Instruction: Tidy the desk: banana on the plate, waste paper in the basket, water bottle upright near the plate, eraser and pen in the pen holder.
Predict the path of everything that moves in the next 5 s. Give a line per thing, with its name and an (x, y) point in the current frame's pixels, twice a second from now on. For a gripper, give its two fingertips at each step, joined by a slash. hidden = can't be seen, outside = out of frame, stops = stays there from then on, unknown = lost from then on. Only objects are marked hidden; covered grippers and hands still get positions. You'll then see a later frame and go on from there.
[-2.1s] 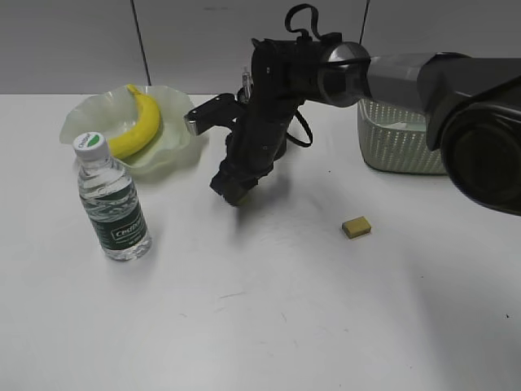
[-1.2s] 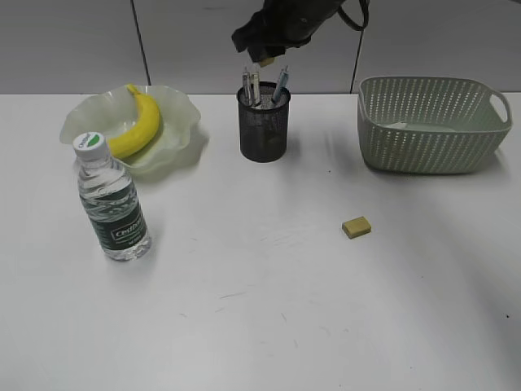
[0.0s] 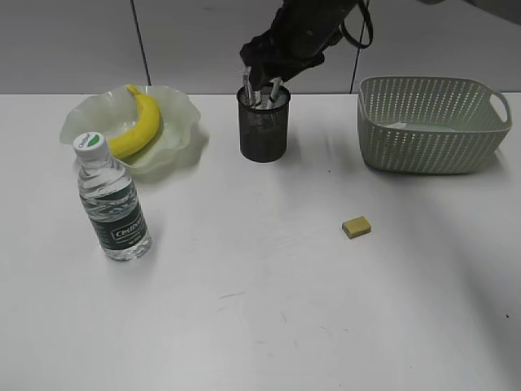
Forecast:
robot's left gripper: outside outside outside outside outside outside (24, 173)/(48, 187) (223, 139)/(249, 156) (317, 147)/(344, 165) (338, 175)/(368, 196) (346, 208)/(374, 231)
robot's right gripper: (257, 84)/(283, 77) (311, 21)/(345, 13) outside outside outside stops

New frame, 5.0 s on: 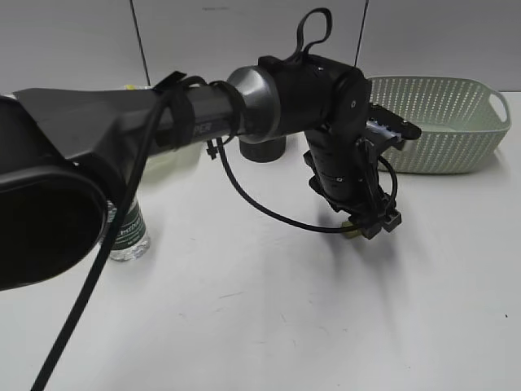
yellow eraser: (356, 227) (357, 221) (360, 211) (345, 152) (286, 82) hidden hidden hidden hidden hidden hidden
robot's left gripper: (346, 208)/(374, 231) (347, 212)/(373, 235) (354, 218)/(364, 227) (353, 147)/(363, 156) (273, 55)/(284, 62) (261, 70)/(270, 76) (255, 83)/(266, 90) (247, 69)/(271, 85) (218, 7)/(250, 21) outside outside

